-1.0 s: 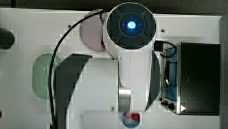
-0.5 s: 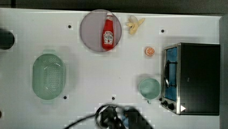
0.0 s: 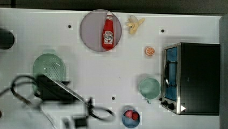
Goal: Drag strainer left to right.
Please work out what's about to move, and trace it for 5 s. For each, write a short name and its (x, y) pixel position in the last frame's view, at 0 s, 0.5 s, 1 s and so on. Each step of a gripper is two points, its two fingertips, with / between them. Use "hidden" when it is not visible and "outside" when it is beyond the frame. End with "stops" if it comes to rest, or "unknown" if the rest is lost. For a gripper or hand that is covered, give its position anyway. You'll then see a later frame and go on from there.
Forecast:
green oval strainer: (49, 77) (49, 77) (49, 77) (49, 77) (50, 78) (56, 78) (69, 77) (82, 75) (95, 74) (104, 75) (115, 74)
gripper: (87, 104)/(64, 88) (60, 96)/(48, 80) (51, 91)/(45, 75) (57, 92)/(55, 77) (64, 87)/(62, 73) (70, 85)/(69, 72) (77, 84)/(77, 70) (94, 83)/(94, 69) (104, 82)/(106, 69) (112, 84)/(112, 70) (123, 83)/(124, 69)

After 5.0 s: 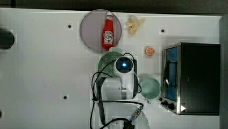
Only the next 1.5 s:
green oval strainer: (114, 74) (123, 74) (126, 75) (126, 75)
gripper: (122, 83)/(123, 69) (133, 83)/(134, 69) (130, 86)/(127, 72) (132, 82)/(126, 65)

